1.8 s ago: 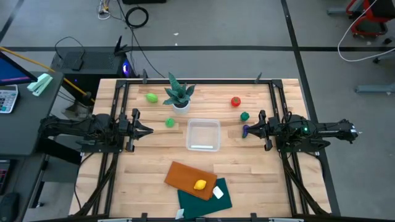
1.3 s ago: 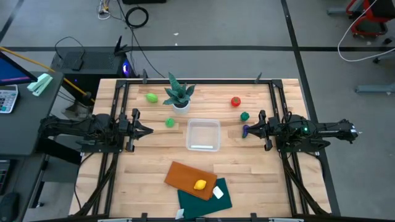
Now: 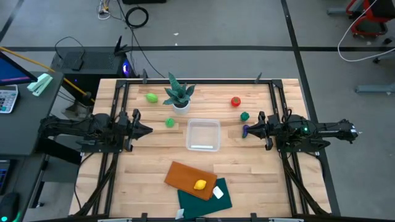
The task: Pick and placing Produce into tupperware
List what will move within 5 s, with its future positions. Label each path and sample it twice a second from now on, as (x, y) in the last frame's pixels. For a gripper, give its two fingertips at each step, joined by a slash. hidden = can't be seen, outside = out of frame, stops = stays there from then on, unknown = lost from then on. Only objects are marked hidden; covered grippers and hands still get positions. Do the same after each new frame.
robot's left gripper: (153, 130)/(153, 131) (152, 122)/(152, 123) (152, 122)/(152, 122) (152, 119)/(152, 119) (151, 113)/(151, 113) (150, 108)/(150, 109) (153, 101)/(154, 102) (153, 93)/(154, 94) (146, 88)/(147, 88) (147, 86)/(149, 87) (144, 81)/(146, 81)
robot's right gripper: (246, 130)/(246, 130) (246, 130)/(246, 130) (246, 128)/(246, 128) (246, 127)/(246, 127) (248, 121)/(248, 121) (251, 114)/(251, 114) (254, 109)/(254, 109) (246, 104)/(246, 104) (245, 93)/(245, 93) (242, 92)/(242, 92) (241, 93)/(241, 93)

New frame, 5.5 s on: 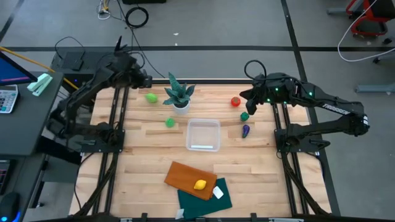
light green toy cabbage: (151, 97) (151, 97) (151, 97) (151, 97) (151, 97) (151, 97) (150, 98) (148, 98) (148, 98) (149, 90) (153, 74)
robot's left gripper: (147, 84)/(148, 85) (150, 83)/(152, 84) (147, 89)/(149, 93) (150, 88)/(151, 97) (151, 93)/(150, 102) (151, 95)/(150, 104) (153, 93)/(153, 102) (149, 97)/(152, 105) (148, 99)/(152, 104) (149, 89)/(153, 95) (155, 69)/(160, 75)
robot's right gripper: (240, 95)/(240, 95) (239, 96)/(239, 96) (238, 99)/(238, 99) (238, 101)/(238, 101) stops

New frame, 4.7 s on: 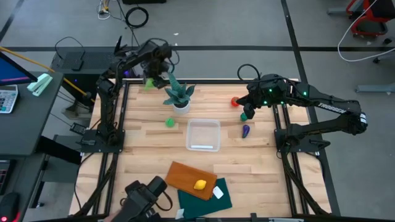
light green toy cabbage: (150, 83) (156, 67) (168, 72) (183, 81) (201, 101) (207, 122) (204, 131) (204, 133) (204, 132) (204, 132) (207, 132)
robot's left gripper: (152, 81)/(156, 87) (158, 64)/(163, 69) (172, 63)/(177, 68) (191, 78)/(194, 83) (208, 102)/(210, 109) (214, 121)/(215, 128) (209, 128)/(211, 135) stops
robot's right gripper: (237, 102)/(237, 102) (237, 102)/(237, 102) (237, 102)/(237, 102) (237, 102)/(237, 102) (237, 102)/(237, 102) (242, 107)/(242, 107) (250, 109)/(250, 109) stops

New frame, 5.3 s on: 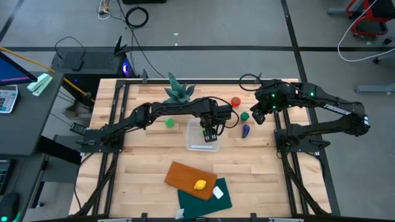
robot's left gripper: (208, 125)/(210, 132) (205, 109)/(209, 116) (197, 94)/(202, 101) (204, 110)/(208, 116) (183, 123)/(188, 127) (163, 129)/(169, 132) (161, 128)/(167, 130) (160, 126)/(168, 130) (160, 119)/(171, 125) (161, 119)/(172, 123) (164, 120)/(174, 125)

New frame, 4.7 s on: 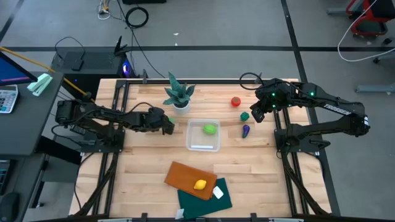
green toy pepper: (170, 123) hidden hidden hidden hidden hidden hidden (182, 123) (188, 125) (197, 126) (203, 128)
robot's left gripper: (161, 121)/(172, 125) (164, 118)/(174, 123) (166, 118)/(175, 123) (166, 122)/(176, 128) (168, 122)/(176, 127) (169, 123)/(176, 126) (174, 125)/(181, 128) (181, 126)/(186, 130) (190, 123)/(193, 128) (200, 116)/(203, 124) (202, 130)/(205, 139)

